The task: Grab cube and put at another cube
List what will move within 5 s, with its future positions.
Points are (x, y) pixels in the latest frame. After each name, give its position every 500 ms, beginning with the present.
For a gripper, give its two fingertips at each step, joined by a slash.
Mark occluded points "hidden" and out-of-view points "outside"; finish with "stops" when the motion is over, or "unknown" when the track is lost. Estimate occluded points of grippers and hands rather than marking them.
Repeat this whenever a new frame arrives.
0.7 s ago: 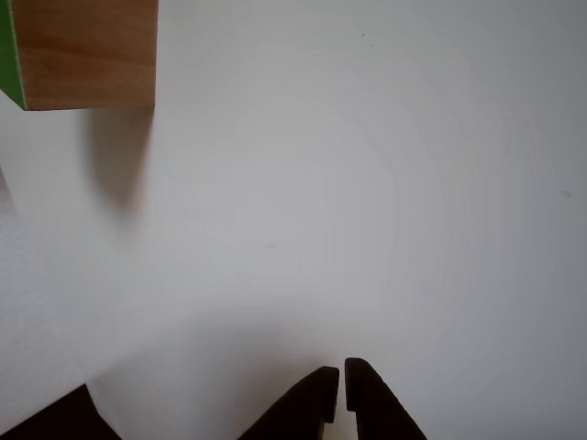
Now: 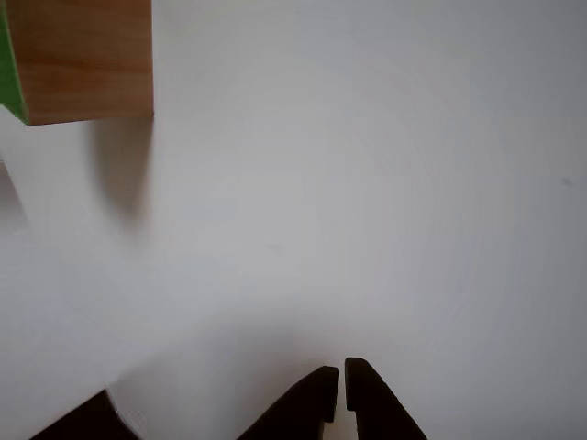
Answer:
wooden cube with green face: (73, 57) (151, 119) (228, 180) (233, 284) (220, 331) (215, 358) (235, 354) (251, 350) stops
black gripper: (332, 368)/(352, 359) (199, 376)/(353, 357) (65, 383)/(354, 354) (39, 385)/(354, 354) (54, 380)/(354, 354) (82, 373)/(354, 354) (113, 374)/(356, 354) (138, 374)/(357, 354) stops

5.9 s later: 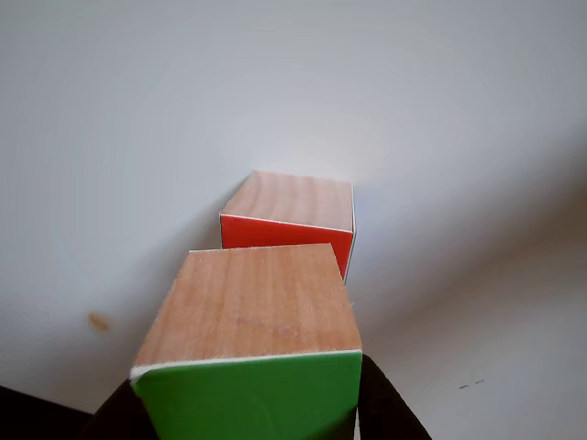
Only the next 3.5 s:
wooden cube with green face: (251, 350) (248, 335) (278, 260) (384, 247) (469, 378) hidden hidden hidden
black gripper: (138, 374)/(357, 354) (117, 368)/(355, 353) (88, 370)/(354, 352) (65, 377)/(355, 354) (142, 375)/(353, 357) (328, 368)/(352, 359) stops

